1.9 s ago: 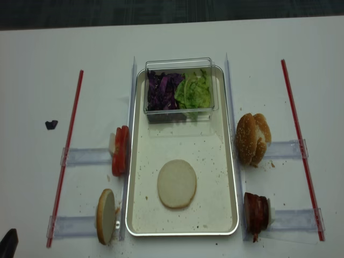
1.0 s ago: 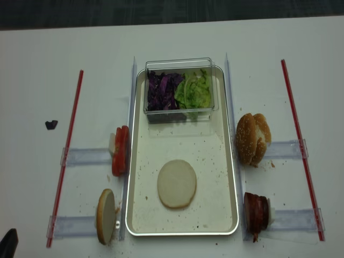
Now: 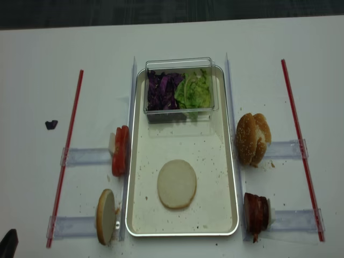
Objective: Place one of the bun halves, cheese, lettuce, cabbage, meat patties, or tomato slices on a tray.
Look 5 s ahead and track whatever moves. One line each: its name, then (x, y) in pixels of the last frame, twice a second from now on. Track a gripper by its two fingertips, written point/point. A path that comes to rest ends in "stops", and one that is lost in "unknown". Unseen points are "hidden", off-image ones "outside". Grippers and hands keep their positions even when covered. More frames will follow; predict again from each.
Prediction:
right gripper: outside outside (326, 213)/(343, 220) (314, 163)/(343, 164) (297, 92)/(335, 92) (282, 68)/(314, 68) (269, 68)/(301, 70) (234, 64)/(265, 62) (207, 70)/(237, 67) (186, 84)/(214, 81) (177, 93)/(201, 89)

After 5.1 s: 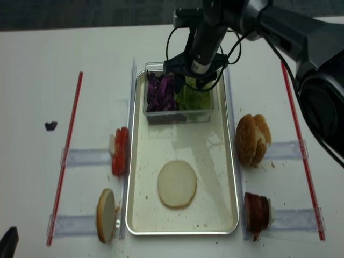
green lettuce leaf: (188, 93) (188, 94) (188, 94) (188, 94) (188, 94) (187, 86) (185, 72) (184, 64) (168, 74) (154, 99) (144, 126)
right gripper: (177, 94)/(199, 89) (181, 92)/(195, 90) (186, 93)/(189, 92) (186, 92)/(190, 92) (187, 91)/(190, 91) (184, 73)/(187, 73) (182, 58)/(185, 58) (181, 48)/(184, 48) (163, 58)/(166, 58) (147, 85)/(150, 84) (134, 114)/(137, 112)

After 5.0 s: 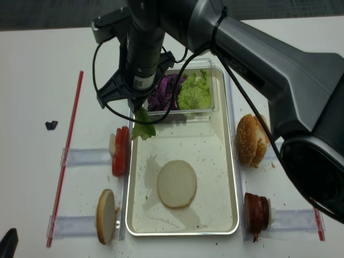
green lettuce leaf: (143, 125) (155, 141) (167, 165) (178, 188) (180, 186) (186, 195) (186, 195) (184, 196) (181, 199) (177, 199) (177, 199)
right gripper: (133, 113)/(137, 111) (145, 127)/(149, 126) (156, 153)/(159, 152) (166, 177)/(169, 176) (168, 176)/(171, 174) (175, 185)/(178, 184) (174, 185)/(178, 184) (173, 187)/(176, 186) (172, 193)/(177, 189) (166, 209)/(193, 173) (166, 209)/(193, 173)

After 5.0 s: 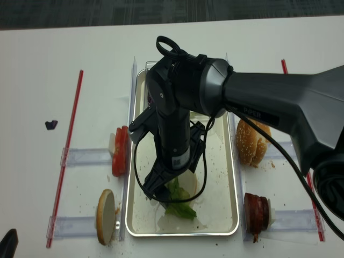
right gripper: (166, 209)/(193, 173) (166, 208)/(193, 172) (152, 182)/(183, 146) (138, 156)/(173, 120) (155, 112)/(189, 87) (219, 58)/(253, 49) (267, 42)/(305, 38) (277, 53)/(316, 52) (290, 81)/(327, 82) (315, 166)/(340, 168) outside

